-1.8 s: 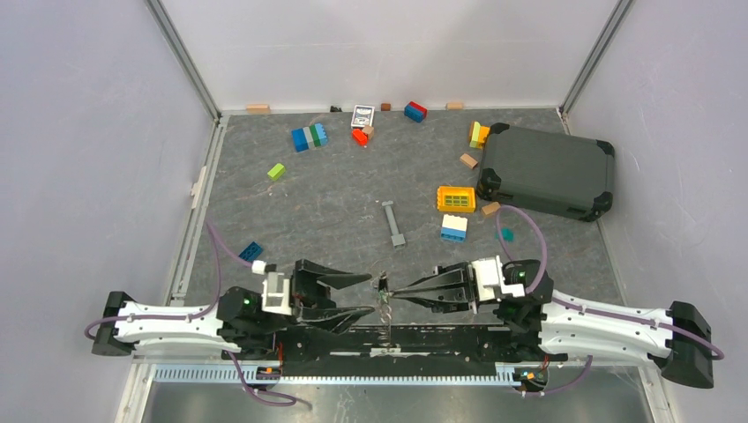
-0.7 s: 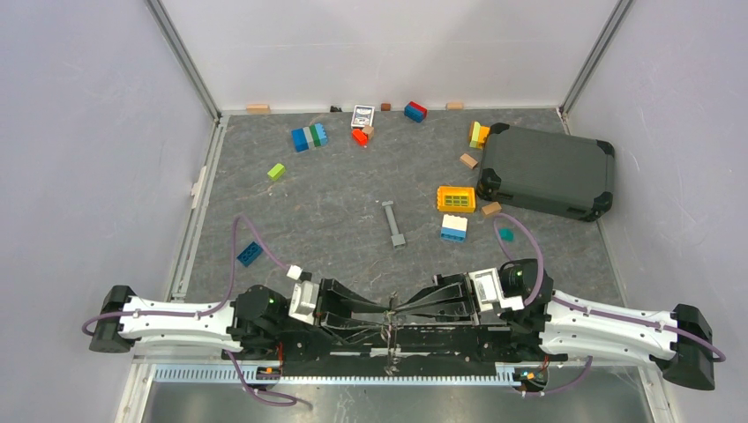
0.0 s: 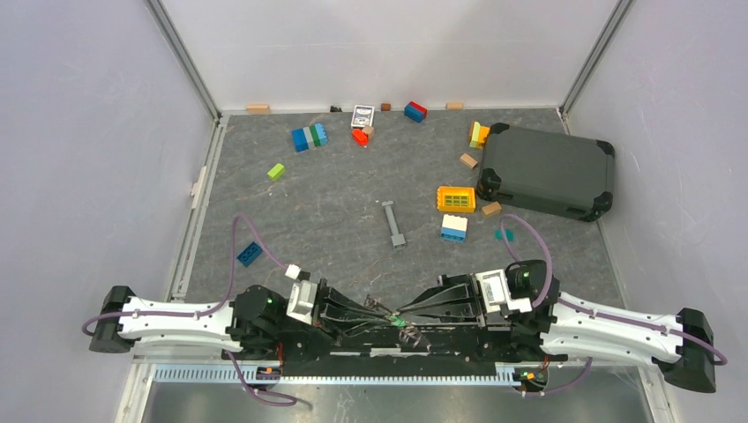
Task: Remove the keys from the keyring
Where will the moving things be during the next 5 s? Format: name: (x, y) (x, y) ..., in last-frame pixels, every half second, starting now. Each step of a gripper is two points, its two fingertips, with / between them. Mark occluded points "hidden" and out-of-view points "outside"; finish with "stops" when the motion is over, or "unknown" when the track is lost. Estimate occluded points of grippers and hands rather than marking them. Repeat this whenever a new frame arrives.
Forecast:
metal keyring with keys: (395, 321) (401, 329) (400, 327) (398, 323) (396, 315) (398, 310) (402, 304) (402, 308) (403, 310) (402, 308) (401, 315)
robot's left gripper: (391, 319)/(391, 319) (387, 319)/(387, 319) (387, 318)/(387, 318) (387, 316)/(387, 316) (389, 309)/(389, 309) (391, 308)/(391, 308) (391, 307)/(391, 307) (396, 307)/(396, 307) (394, 299)/(397, 316) (385, 294)/(386, 309) (395, 299)/(396, 304)
robot's right gripper: (398, 312)/(398, 312) (400, 308)/(400, 308) (398, 309)/(398, 309) (398, 304)/(398, 304) (394, 303)/(394, 303) (393, 289)/(393, 289) (398, 286)/(398, 286) (400, 289)/(400, 289) (402, 290)/(402, 290) (406, 293)/(406, 293) (403, 300)/(403, 300)

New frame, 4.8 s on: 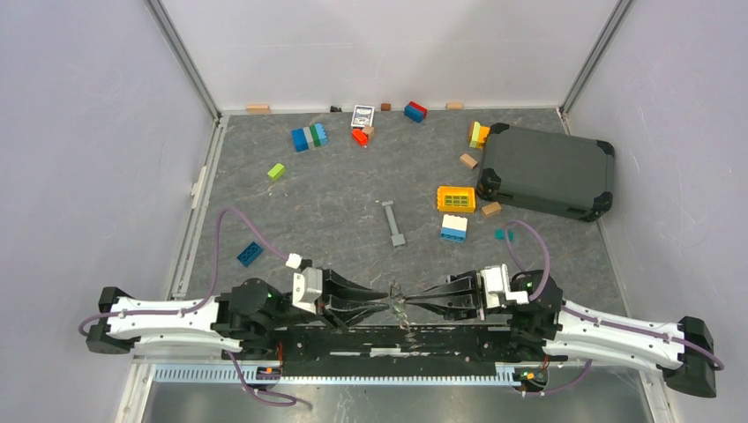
robot's right gripper: (404, 298)/(404, 298) (403, 300)/(403, 300) (404, 300)/(404, 300) (401, 300)/(401, 300) (401, 301)/(401, 301) (402, 301)/(402, 301) (403, 301)/(403, 301) (404, 300)/(404, 300) (405, 299)/(405, 299) (404, 300)/(404, 300) (407, 300)/(407, 283)

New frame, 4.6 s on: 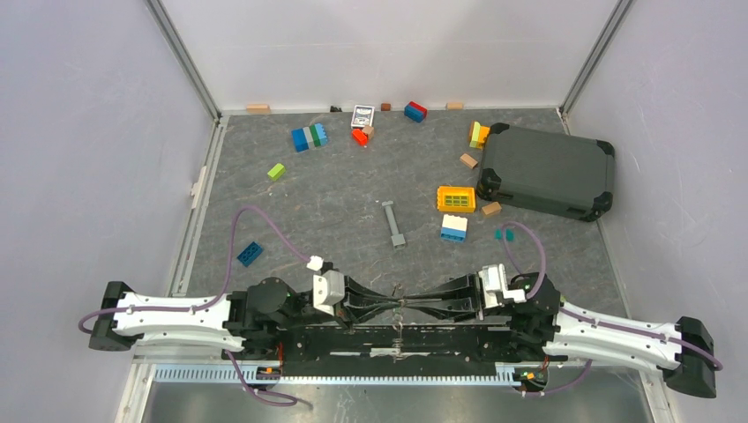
metal keyring with keys: (397, 318) (401, 319) (395, 316) (392, 315) (389, 315) (389, 312) (393, 304) (395, 304) (401, 304) (409, 305) (411, 306)
robot's left gripper: (401, 302)/(401, 302) (402, 301)/(402, 301) (396, 293)/(396, 293) (392, 294)/(392, 294) (392, 295)/(392, 295) (392, 290)/(393, 295) (389, 286)/(391, 299) (392, 286)/(394, 294) (394, 290)/(394, 290) stops
robot's right gripper: (405, 303)/(404, 298) (405, 295)/(405, 280) (399, 298)/(399, 288) (396, 297)/(397, 289) (392, 293)/(392, 292) (396, 290)/(396, 290) (400, 286)/(400, 286) stops

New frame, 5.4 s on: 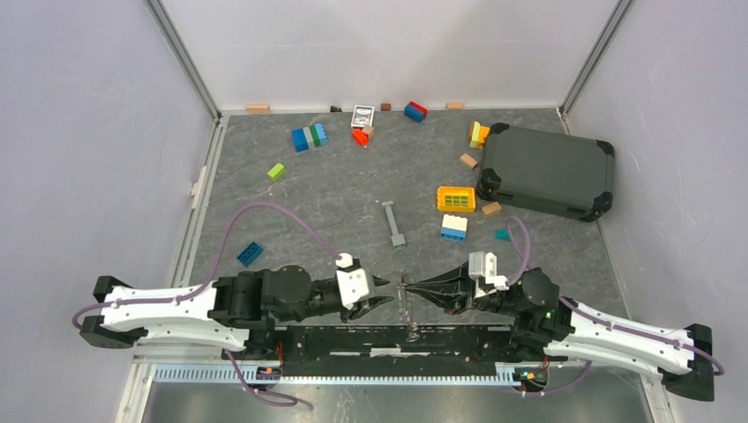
metal keyring with keys: (407, 305) (398, 311) (401, 313) (407, 316) (407, 316) (408, 317) (400, 317) (403, 317) (406, 319) (401, 318) (395, 318)
robot's left gripper: (390, 283)/(393, 296) (388, 284)/(391, 297) (402, 295)/(403, 301) (405, 297)/(405, 301) (405, 297)/(406, 301) (405, 295)/(406, 304) (402, 292)/(404, 305) (404, 294)/(406, 304) (407, 303)/(407, 303) (399, 302)/(399, 302) (396, 297)/(396, 297)
robot's right gripper: (404, 285)/(404, 285) (407, 293)/(407, 293) (406, 297)/(406, 297) (406, 299)/(406, 299) (407, 299)/(407, 299) (407, 300)/(407, 300) (407, 302)/(407, 302) (407, 303)/(407, 303) (407, 303)/(407, 303) (410, 297)/(411, 280) (397, 297)/(397, 287)

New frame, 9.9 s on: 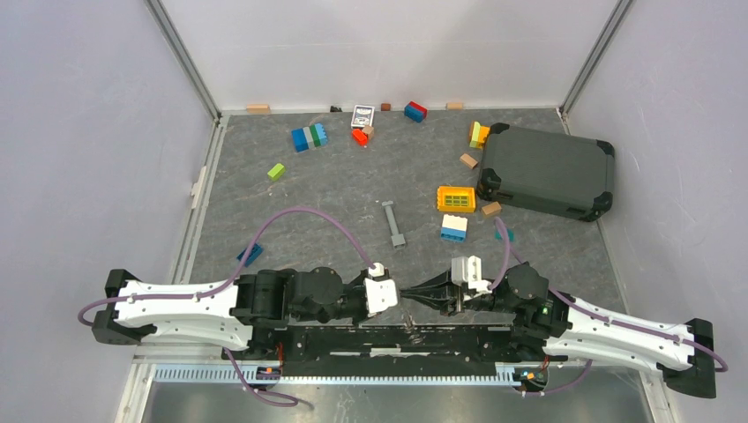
metal keyring with keys: (403, 310) (399, 304) (400, 309) (401, 313) (399, 314) (397, 314) (395, 315) (392, 318) stops
robot's left gripper: (400, 300)/(400, 301) (390, 288)/(393, 304) (386, 286)/(389, 297) (394, 291)/(395, 301) (398, 298)/(399, 303) (399, 301)/(399, 301) (392, 305)/(392, 305) (393, 298)/(393, 298) stops

